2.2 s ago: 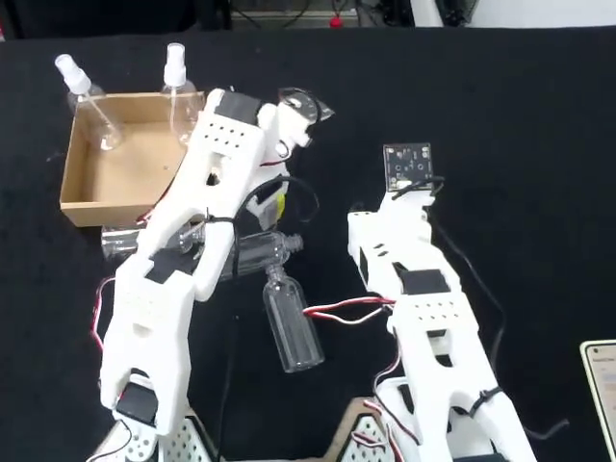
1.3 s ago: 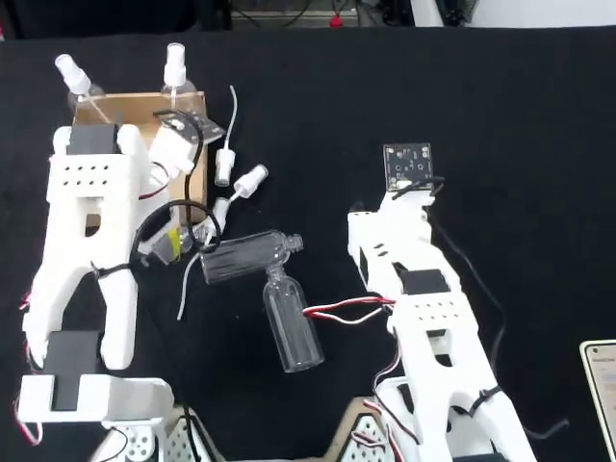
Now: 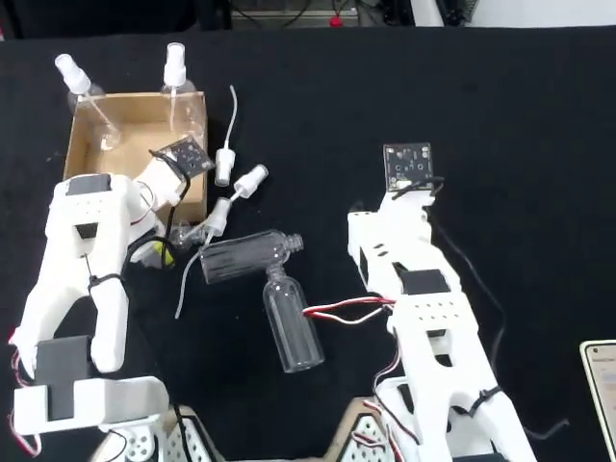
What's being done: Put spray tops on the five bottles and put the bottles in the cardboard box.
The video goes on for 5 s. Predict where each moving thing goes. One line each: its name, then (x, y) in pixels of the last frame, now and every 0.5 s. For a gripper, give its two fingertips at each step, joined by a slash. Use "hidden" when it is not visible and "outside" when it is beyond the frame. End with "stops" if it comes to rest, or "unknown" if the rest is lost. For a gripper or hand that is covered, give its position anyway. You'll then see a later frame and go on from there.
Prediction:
clear plastic bottle: (153, 240) (153, 240) (153, 240) (154, 246) (157, 259) (158, 271) (147, 281) (136, 295) (142, 285) stops
left gripper: (137, 241)/(160, 267) (136, 240)/(160, 267) (136, 240)/(160, 267) (139, 242)/(162, 272) (147, 249)/(168, 282) (152, 255)/(171, 291) (143, 261)/(160, 295) (133, 275)/(149, 314) (146, 266)/(162, 310) (157, 261)/(173, 307) (164, 258)/(180, 303)

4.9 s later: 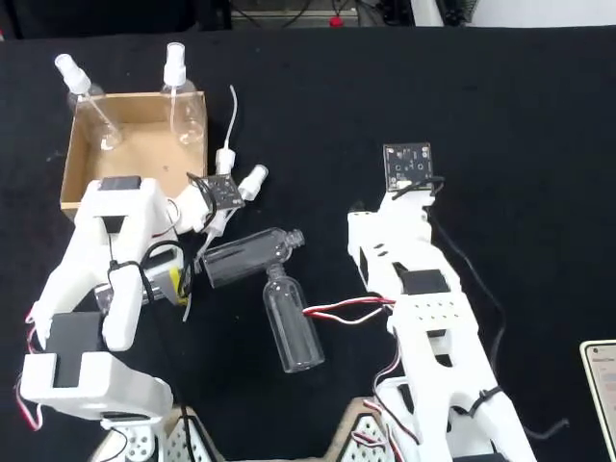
clear plastic bottle: (144, 283) (138, 281) (123, 296) (135, 299) (137, 308) stops
white spray top with tube: (226, 152) (226, 152) (226, 152) (226, 152) (226, 152) (226, 152) (226, 152) (231, 155) (240, 161) (255, 158) (292, 158)
white spray top with tube: (244, 193) (244, 193) (244, 193) (244, 193) (244, 193) (244, 193) (244, 193) (247, 197) (253, 202) (260, 207) (261, 205)
left gripper: (165, 259)/(181, 304) (162, 253)/(178, 296) (140, 261)/(167, 291) (123, 268)/(159, 269) (124, 272)/(160, 276) stops
right gripper: (359, 214)/(371, 214) (359, 214)/(371, 214) (334, 216)/(346, 215) (259, 221)/(270, 219) (231, 191)/(247, 194) (219, 169)/(243, 177) (216, 170)/(241, 179) (221, 172)/(243, 177) (231, 173)/(250, 175) (246, 163)/(265, 165) (282, 161)/(302, 162)

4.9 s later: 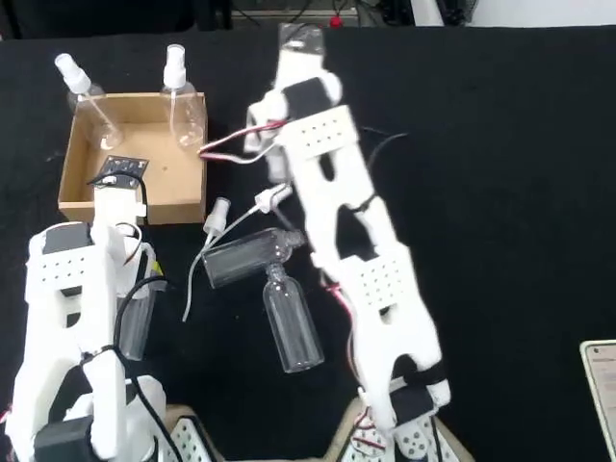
white spray top with tube: (276, 152) (354, 179) (392, 224) (398, 234) (388, 234) (350, 237) (352, 236) (354, 230) (386, 193) (395, 186) (391, 188)
right gripper: (267, 155)/(286, 156) (344, 185)/(364, 184) (382, 227)/(405, 225) (408, 220)/(430, 213) (410, 242)/(430, 233) (366, 242)/(387, 230) (355, 251)/(378, 237) (367, 245)/(380, 229) (403, 208)/(414, 192) (402, 197)/(419, 188) (364, 186)/(389, 190)

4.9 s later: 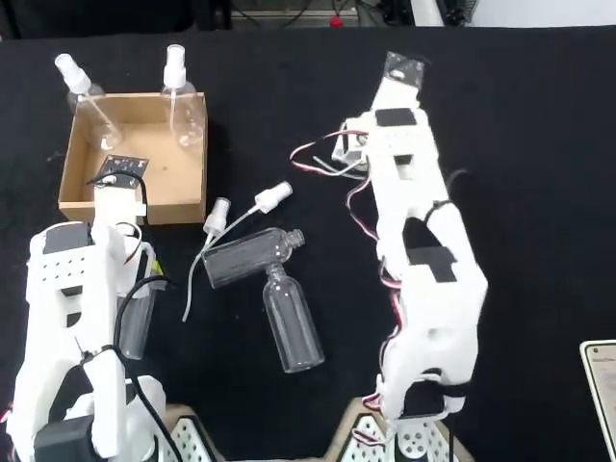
clear plastic bottle: (138, 310) (138, 310) (138, 310) (138, 310) (138, 310) (138, 310) (138, 310) (138, 310) (138, 310) (138, 310) (161, 290)
white spray top with tube: (393, 187) (385, 193) (389, 213) (403, 216) (405, 216) (404, 220) (403, 225) (402, 230) (398, 234) (395, 236) (421, 207)
left gripper: (124, 273)/(160, 277) (124, 273)/(160, 277) (124, 273)/(160, 277) (124, 273)/(160, 277) (124, 273)/(160, 277) (124, 273)/(160, 277) (124, 273)/(160, 277) (124, 273)/(160, 277) (124, 273)/(160, 277) (124, 273)/(160, 277) (156, 248)/(197, 258)
right gripper: (365, 184)/(389, 189) (363, 193)/(389, 196) (372, 205)/(395, 202) (405, 197)/(427, 200) (409, 189)/(432, 197) (403, 197)/(426, 202) (397, 208)/(420, 209) (391, 219)/(414, 216) (385, 227)/(407, 222) (383, 228)/(403, 223) (413, 183)/(434, 183)

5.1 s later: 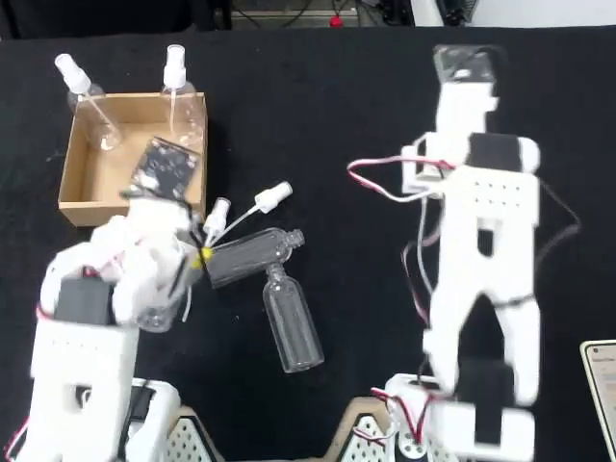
clear plastic bottle: (168, 284) (214, 244) (218, 244) (220, 238) (220, 236) (220, 236) (220, 236) (221, 236) (222, 238) (224, 242) (228, 246)
white spray top with tube: (429, 197) (414, 135) (308, 87) (254, 78) (232, 78) (232, 83) (230, 104) (226, 138) (218, 162) (217, 182) (226, 196)
left gripper: (167, 240)/(210, 252) (199, 211)/(247, 233) (195, 209)/(249, 222) (196, 202)/(251, 214) (196, 199)/(251, 211) (196, 199)/(252, 211) (196, 199)/(252, 211) (196, 200)/(252, 212) (196, 202)/(250, 217) (199, 206)/(251, 225) (207, 209)/(259, 229)
right gripper: (423, 169)/(444, 170) (400, 110)/(437, 118) (289, 68)/(330, 70) (233, 61)/(276, 59) (209, 61)/(254, 58) (207, 68)/(255, 63) (207, 89)/(253, 82) (205, 125)/(245, 116) (197, 152)/(232, 138) (194, 175)/(227, 157) (204, 188)/(236, 170)

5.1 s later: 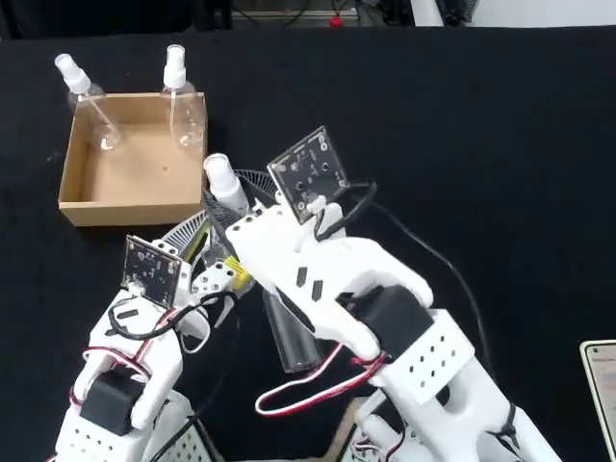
clear plastic bottle: (229, 247) (229, 249) (229, 250) (230, 250) (230, 250) (230, 250) (230, 251) (230, 252) (230, 250) (188, 219) (143, 188)
white spray top with tube: (228, 199) (234, 207) (236, 211) (234, 212) (233, 212) (234, 210) (235, 210) (235, 214) (235, 208) (183, 178) (128, 157)
left gripper: (209, 210)/(261, 230) (213, 211)/(265, 231) (215, 211)/(267, 232) (215, 210)/(268, 232) (216, 210)/(269, 232) (216, 210)/(269, 231) (216, 210)/(269, 231) (217, 211)/(269, 233) (216, 211)/(268, 232) (167, 188)/(221, 198) (111, 165)/(169, 162)
right gripper: (206, 191)/(238, 172) (214, 198)/(251, 178) (223, 189)/(255, 171) (232, 168)/(251, 157) (239, 155)/(251, 147) (246, 152)/(258, 145) (248, 153)/(259, 146) (230, 173)/(240, 166) (234, 187)/(244, 179) (297, 191)/(307, 185) (325, 206)/(335, 202)

